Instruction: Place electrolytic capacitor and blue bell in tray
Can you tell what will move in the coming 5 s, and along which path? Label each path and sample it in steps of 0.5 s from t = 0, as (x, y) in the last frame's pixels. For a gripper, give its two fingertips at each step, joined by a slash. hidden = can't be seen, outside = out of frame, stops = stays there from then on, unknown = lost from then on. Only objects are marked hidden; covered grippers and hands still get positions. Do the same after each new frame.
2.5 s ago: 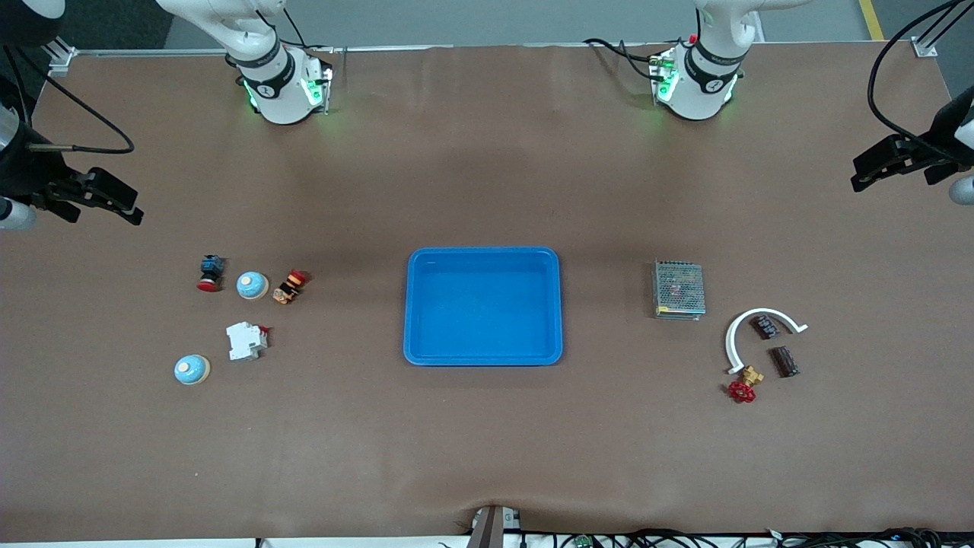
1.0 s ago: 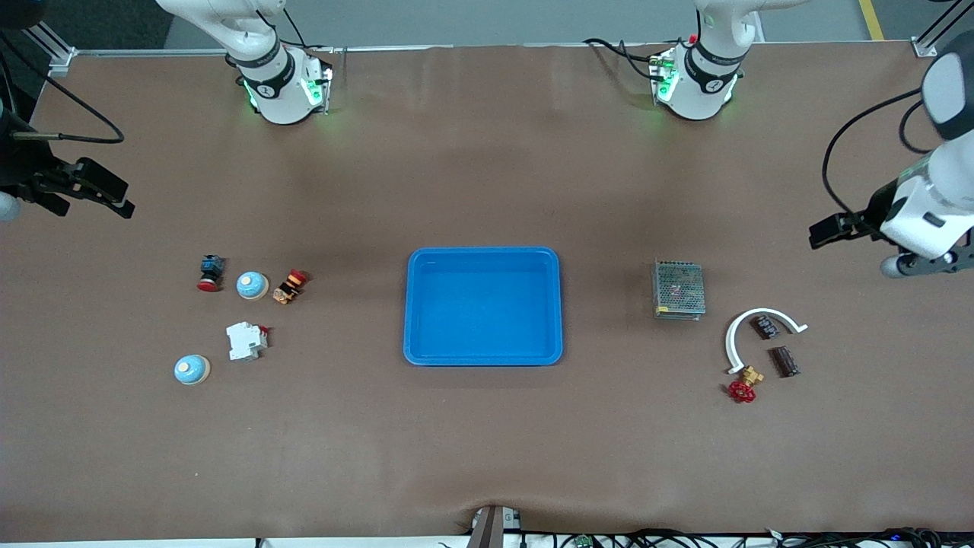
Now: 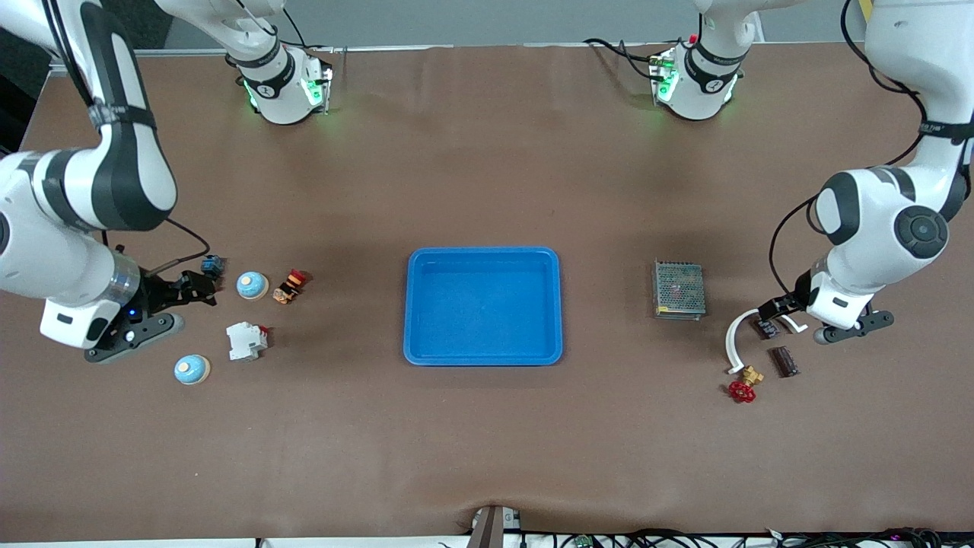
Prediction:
short black electrolytic capacitor: (765, 326) (765, 326) (765, 326) (766, 326) (772, 329) (784, 330) (731, 325) (613, 307) (569, 304) (524, 301) hidden
robot's left gripper: (764, 318)/(797, 307) (755, 333)/(782, 324) (756, 333)/(778, 326) (758, 331)/(770, 327) (765, 338)/(777, 334) (778, 337)/(792, 332) (721, 334)/(735, 328) (607, 317)/(621, 309) (527, 305)/(540, 298) (503, 302)/(515, 295) (498, 310)/(524, 295)
robot's right gripper: (164, 323)/(211, 301) (178, 344)/(219, 316) (192, 353)/(227, 323) (183, 367)/(213, 332) (186, 380)/(212, 343) (177, 385)/(201, 347) (174, 389)/(198, 352) (177, 387)/(200, 350) (179, 385)/(203, 349) stops

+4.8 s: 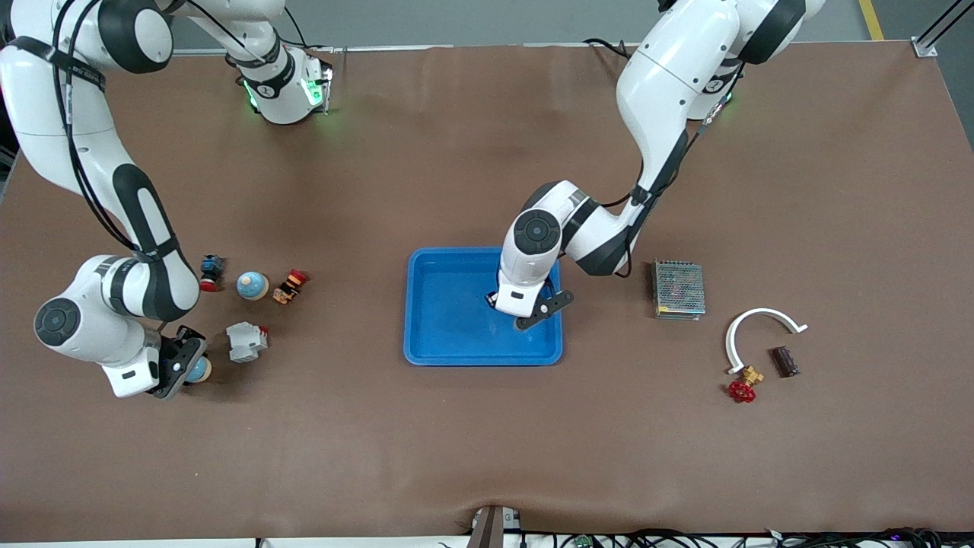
blue bell: (196, 370) (197, 370) (201, 369) (218, 362) (296, 330) (380, 306) (429, 294) (440, 290) (448, 286) stops
robot's left gripper: (502, 303)/(517, 294) (504, 321)/(540, 302) (586, 340)/(630, 320) (675, 327)/(725, 307) (780, 325)/(831, 308) (828, 330)/(875, 314) (807, 353)/(847, 336) (784, 368)/(820, 351) (773, 366)/(808, 350) (772, 362)/(793, 352) (773, 366)/(784, 361)
robot's right gripper: (184, 381)/(201, 356) (184, 382)/(201, 356) (179, 388)/(198, 361) (199, 375)/(224, 351) (283, 333)/(313, 318) (361, 303)/(393, 296) (417, 287)/(447, 283) (430, 287)/(459, 283) (436, 284)/(463, 281) stops

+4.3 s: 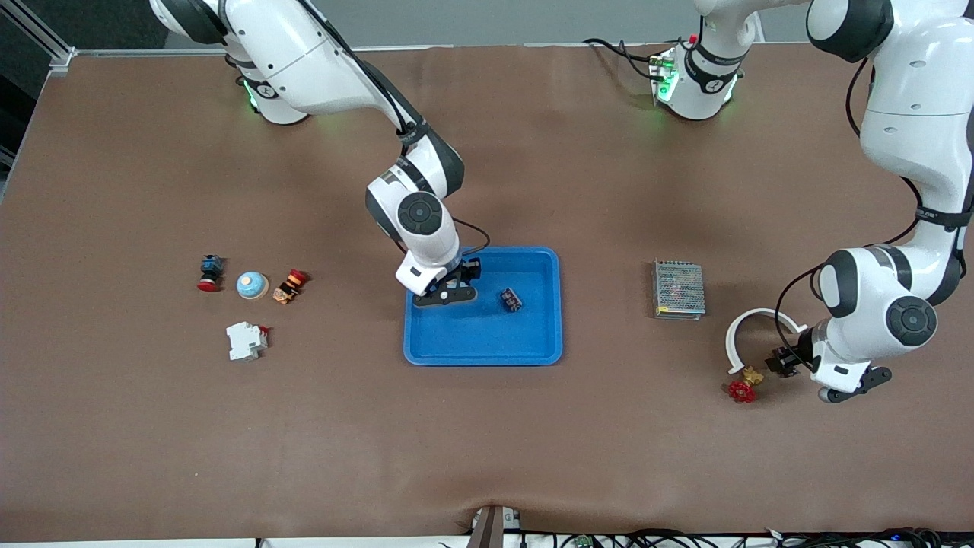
dark brown electrolytic capacitor: (785, 361) (784, 367) (779, 371) (740, 364) (644, 343) (553, 316) (516, 298) hidden hidden hidden (528, 277)
robot's left gripper: (771, 364)/(799, 351) (776, 362)/(787, 357) (772, 372)/(784, 368) (731, 365)/(744, 360) (632, 343)/(644, 337) (555, 320)/(567, 314) (524, 298)/(535, 292) (520, 277)/(531, 271) (514, 290)/(541, 273) (551, 322)/(589, 300) (620, 336)/(662, 314)
robot's right gripper: (439, 285)/(466, 282) (439, 285)/(466, 282) (432, 283)/(470, 277) (394, 247)/(442, 241) (293, 246)/(345, 226) (177, 285)/(223, 252) (178, 313)/(214, 275) (202, 316)/(231, 282) (221, 308)/(249, 276) (232, 300)/(259, 270) (232, 302)/(259, 272)

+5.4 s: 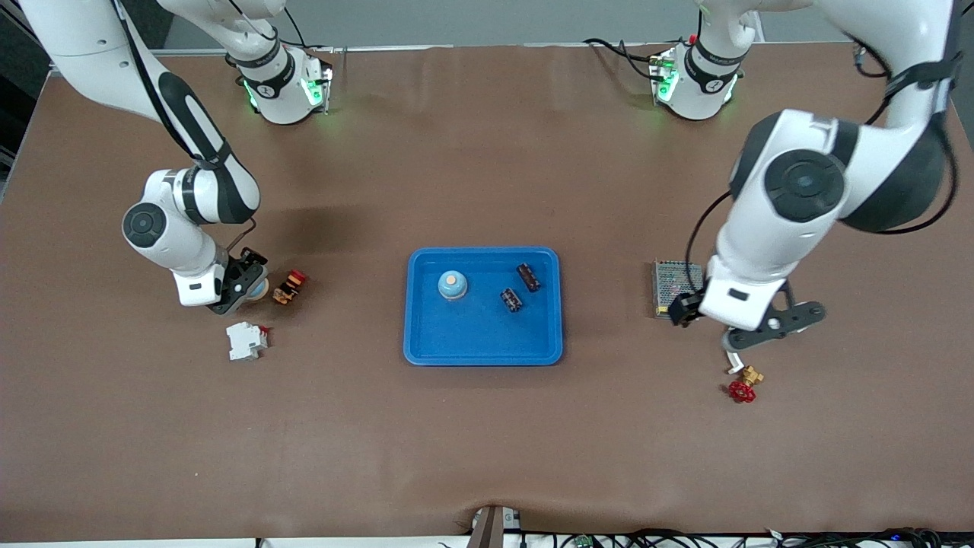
blue bell: (253, 285) (253, 285) (251, 287) (248, 292) (256, 300) (335, 303) (409, 308) (426, 315) (441, 321) stops
robot's left gripper: (684, 321)/(735, 303) (741, 291)/(799, 276) (796, 243)/(859, 234) (809, 209)/(872, 200) (808, 206)/(871, 198) (810, 208)/(872, 199) (810, 208)/(872, 200) (803, 208)/(864, 201) (800, 205)/(862, 197) (797, 203)/(859, 196) (793, 201)/(855, 194)
robot's right gripper: (234, 305)/(261, 276) (238, 307)/(265, 279) (241, 305)/(261, 285) (241, 307)/(260, 287) (225, 316)/(249, 293) (324, 303)/(357, 286) (417, 311)/(449, 304) (426, 321)/(456, 316) (428, 326)/(456, 322) stops

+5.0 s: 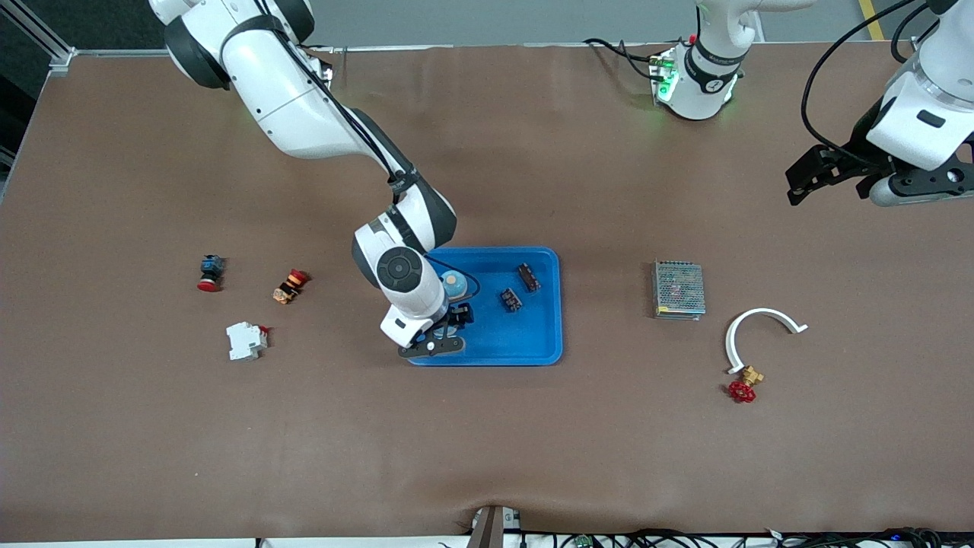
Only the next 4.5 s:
robot's left gripper: (793, 201)/(855, 194) (791, 201)/(854, 195) (786, 201)/(848, 195) (773, 193)/(836, 189) (776, 191)/(839, 187) (775, 193)/(838, 188) (777, 196)/(840, 190) (793, 196)/(857, 193) (793, 197)/(857, 194) (788, 222)/(850, 220)
robot's right gripper: (426, 330)/(460, 325) (424, 328)/(463, 322) (404, 291)/(449, 284) (348, 210)/(402, 202) (225, 167)/(285, 158) (126, 171)/(184, 168) (84, 185)/(145, 183) (19, 187)/(88, 187) stops

